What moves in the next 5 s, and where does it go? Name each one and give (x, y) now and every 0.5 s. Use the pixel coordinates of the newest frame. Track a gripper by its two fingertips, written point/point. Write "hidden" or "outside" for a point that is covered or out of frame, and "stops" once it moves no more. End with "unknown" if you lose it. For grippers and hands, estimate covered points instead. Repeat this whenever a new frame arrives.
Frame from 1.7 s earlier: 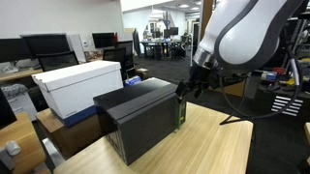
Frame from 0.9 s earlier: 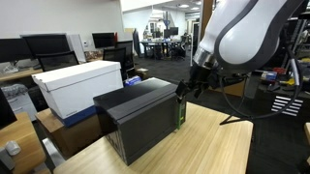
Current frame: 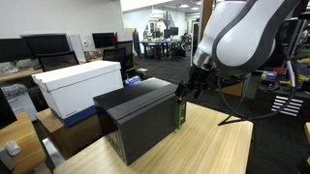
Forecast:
black microwave door with green handle: (150, 127) (150, 127) (150, 127) (150, 127) (150, 127) (150, 127) (154, 132) (157, 136) (159, 142) (161, 147) (160, 143)
gripper: (195, 98)/(180, 103) (192, 102)/(178, 106) (186, 106)/(174, 111) (181, 105)/(169, 111) (179, 108)/(173, 111) (179, 110)/(177, 112) (180, 113)/(178, 114) (194, 128)/(192, 131) (212, 168)/outside (214, 157)/outside (203, 126)/(188, 142)

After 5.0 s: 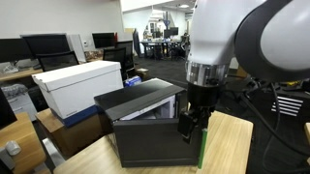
black microwave door with green handle: (160, 143) (160, 143) (160, 143) (160, 143) (152, 149) (142, 157) (140, 159) stops
gripper: (203, 126)/(188, 142) (202, 97)/(184, 104) (201, 93)/(185, 95) (187, 116)/(179, 119) (177, 139)/(177, 140) (181, 136)/(180, 137) (186, 131)/(183, 134) (191, 123)/(183, 130) (187, 118)/(178, 126) (186, 122)/(177, 131) (188, 127)/(179, 137)

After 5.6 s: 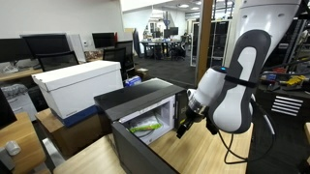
gripper: (188, 126)/(179, 136) (180, 120)/(171, 129) (170, 122)/(162, 133) (166, 123)/(158, 135) (171, 132)/(164, 145) (170, 135)/(164, 149) (166, 135)/(159, 149) (155, 127)/(147, 140) (149, 122)/(141, 133) stops

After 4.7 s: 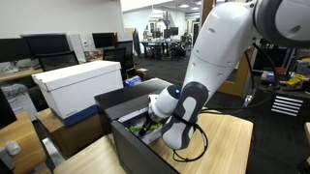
gripper: (149, 121)/(141, 133) (149, 123)/(141, 135) (153, 129)/(145, 142) (165, 134)/(159, 148) (168, 125)/(166, 141) (162, 135)/(163, 154) (155, 132)/(156, 151) (151, 129)/(149, 147) (151, 120)/(147, 137) (152, 118)/(148, 134) (149, 117)/(145, 133)

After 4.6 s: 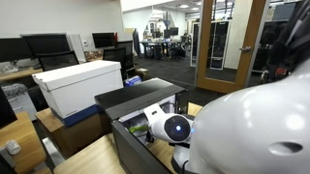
black microwave door with green handle: (139, 159) (138, 157) (137, 156) (134, 154) stops
green and silver food bag: (144, 124) (144, 123) (143, 123) (142, 122) (142, 122) (143, 122) (143, 122) (143, 123) (143, 128) (150, 135) (157, 141)
gripper: (152, 118)/(148, 134) (148, 116)/(144, 132) (147, 111)/(145, 126) (145, 115)/(144, 130) (145, 117)/(145, 127) (144, 120)/(145, 124) (145, 121)/(145, 124) (145, 122)/(145, 125) (142, 129)/(142, 132) (156, 150)/(156, 150) (166, 157)/(166, 158)

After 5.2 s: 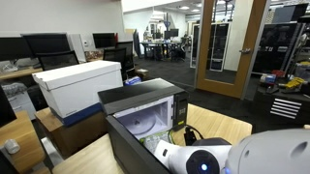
green and silver food bag: (157, 143) (159, 144) (166, 145) (169, 152) (169, 152) (169, 152) (169, 152) (169, 152) (171, 151) (177, 149) (188, 145)
gripper: (166, 156)/(166, 157) (167, 148)/(167, 149) (170, 141)/(170, 141) (174, 135)/(174, 135) (174, 133)/(174, 136) (175, 136)/(175, 142) (170, 142)/(170, 143) (169, 149)/(169, 150) (171, 147)/(171, 147) (178, 144)/(178, 145) (186, 140)/(186, 141)

